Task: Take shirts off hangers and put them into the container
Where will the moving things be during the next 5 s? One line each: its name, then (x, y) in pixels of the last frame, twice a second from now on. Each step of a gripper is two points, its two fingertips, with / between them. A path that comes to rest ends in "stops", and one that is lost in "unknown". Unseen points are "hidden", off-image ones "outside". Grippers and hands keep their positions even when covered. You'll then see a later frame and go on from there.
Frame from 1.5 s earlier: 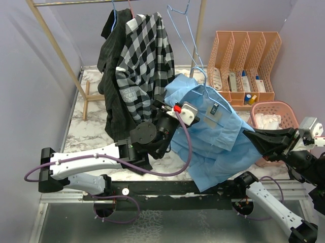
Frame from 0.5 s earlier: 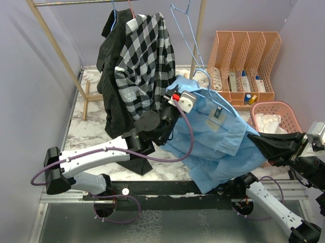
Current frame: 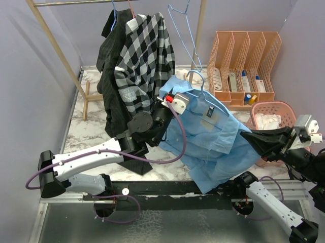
light blue shirt: (209, 135) (208, 130) (207, 125) (208, 119) (208, 116) (206, 115) (203, 116) (201, 116) (198, 120) (192, 128) (190, 131)
light blue wire hanger: (200, 107) (202, 97) (204, 88) (212, 79) (211, 77) (204, 78) (199, 78) (196, 79) (191, 85) (179, 98) (176, 102)
robot's left gripper: (176, 89)/(176, 89) (168, 78)/(169, 78) (164, 82)/(164, 82) (170, 72)/(170, 73) (169, 75)/(170, 75) (162, 80)/(162, 80) (155, 83)/(156, 83) (156, 83)/(156, 83) (152, 92)/(153, 92) (138, 94)/(138, 94) (134, 95)/(135, 95)
robot's right gripper: (242, 128)/(242, 128) (232, 126)/(242, 113) (256, 102)/(271, 90) (222, 94)/(233, 83) (216, 99)/(224, 90) (221, 94)/(221, 94) (215, 106)/(229, 89) (207, 98)/(217, 86) (246, 80)/(246, 80) (251, 88)/(251, 88) (244, 108)/(244, 108)

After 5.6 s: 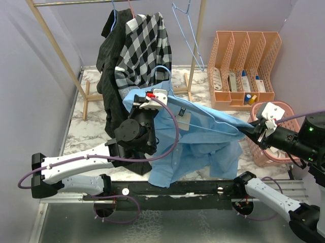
light blue shirt: (186, 135) (177, 142) (176, 146) (176, 146) (177, 146) (176, 146) stops
light blue wire hanger: (177, 106) (181, 113) (197, 121) (198, 120) (198, 117) (201, 103) (204, 75) (199, 40) (188, 31) (179, 25) (175, 30)
robot's left gripper: (136, 96)/(136, 96) (131, 99)/(131, 99) (158, 105)/(158, 105) (162, 104)/(162, 104) (162, 107)/(172, 108) (161, 116)/(177, 120) (157, 125)/(172, 128) (158, 131)/(173, 135) (168, 142)/(182, 148) (173, 148)/(186, 154) (172, 148)/(186, 154)
robot's right gripper: (238, 124)/(238, 124) (241, 135)/(251, 118) (243, 138)/(250, 121) (235, 137)/(238, 129) (234, 129)/(234, 129) (238, 113)/(238, 113) (241, 82)/(241, 82) (234, 55)/(234, 55) (214, 35)/(214, 35) (200, 29)/(200, 29) (197, 49)/(208, 44)

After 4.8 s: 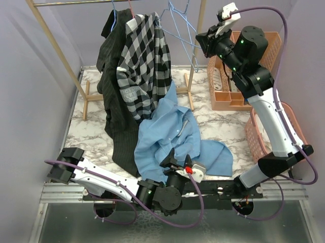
light blue shirt: (177, 143) (177, 143) (177, 143) (177, 143) (177, 143) (185, 135) (195, 126) (214, 110) (247, 86) (263, 95) (261, 107)
light blue wire hanger: (178, 27) (170, 35) stops
robot's left gripper: (173, 149)/(186, 155) (166, 143)/(180, 149) (149, 138)/(164, 143) (151, 140)/(166, 145) (151, 141)/(166, 145) (153, 141)/(168, 146) (152, 136)/(168, 141) (161, 91)/(175, 95) (134, 86)/(147, 86) (132, 96)/(144, 97) (133, 101)/(145, 102)
robot's right gripper: (198, 35)/(198, 34) (210, 82)/(227, 65) (198, 143)/(204, 127) (178, 146)/(183, 131) (175, 146)/(179, 130) (172, 146)/(174, 139) (183, 130)/(183, 130) (217, 98)/(217, 98) (278, 55)/(278, 55) (313, 73)/(313, 73) (291, 105)/(291, 105)

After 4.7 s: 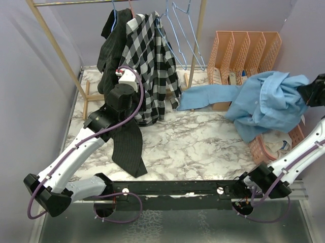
light blue shirt: (262, 103) (260, 109) (258, 116) (258, 118) (258, 118) (258, 118) (258, 119) (257, 117) (258, 115) (263, 126) (259, 128)
robot's left gripper: (132, 97)/(145, 98) (133, 103)/(145, 105) (135, 107)/(146, 108) (135, 109)/(147, 111) (136, 109)/(148, 111) (136, 108)/(147, 110) (135, 112)/(147, 114) (135, 113)/(147, 115) (136, 111)/(147, 113) (140, 103)/(151, 105) (142, 107)/(153, 109)
robot's right gripper: (301, 87)/(301, 87) (283, 117)/(283, 117) (274, 146)/(274, 146) (285, 128)/(303, 118) (243, 92)/(258, 80) (240, 91)/(258, 85) (243, 108)/(258, 100) (251, 94)/(251, 94) (292, 82)/(292, 82) (296, 115)/(296, 115) (266, 142)/(266, 142)

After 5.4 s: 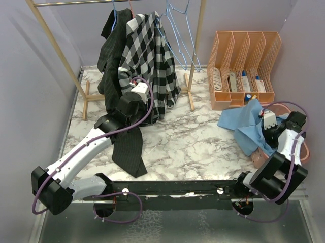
light blue shirt: (256, 129) (258, 132) (259, 133) (259, 134) (259, 134) (259, 134) (260, 132) (260, 126) (260, 134) (261, 136) (265, 133)
robot's left gripper: (142, 110)/(153, 112) (141, 111)/(153, 114) (140, 117)/(152, 119) (135, 115)/(147, 118) (133, 116)/(146, 119) (133, 115)/(145, 118) (133, 116)/(145, 119) (133, 116)/(145, 119) (133, 116)/(145, 119) (133, 116)/(145, 119) (135, 117)/(147, 120)
robot's right gripper: (262, 144)/(268, 142) (269, 119)/(288, 108) (217, 113)/(227, 102) (215, 123)/(227, 111) (217, 124)/(229, 114) (221, 125)/(232, 118) (231, 107)/(231, 107) (276, 79)/(276, 79) (260, 132)/(260, 132) (254, 141)/(254, 141) (259, 139)/(262, 139)

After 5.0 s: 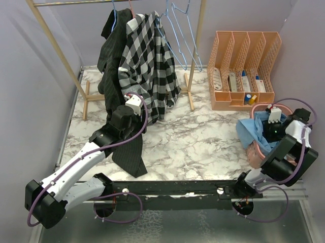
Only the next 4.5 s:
light blue shirt: (265, 133) (267, 132) (267, 133) (267, 132) (269, 131) (271, 130) (272, 129) (274, 128) (273, 133) (273, 132)
robot's right gripper: (259, 139)/(263, 139) (274, 109)/(287, 105) (251, 119)/(263, 111) (226, 119)/(237, 109) (233, 123)/(243, 112) (242, 122)/(245, 117) (247, 106)/(247, 106) (295, 117)/(295, 117) (267, 142)/(267, 142) (265, 130)/(275, 128)

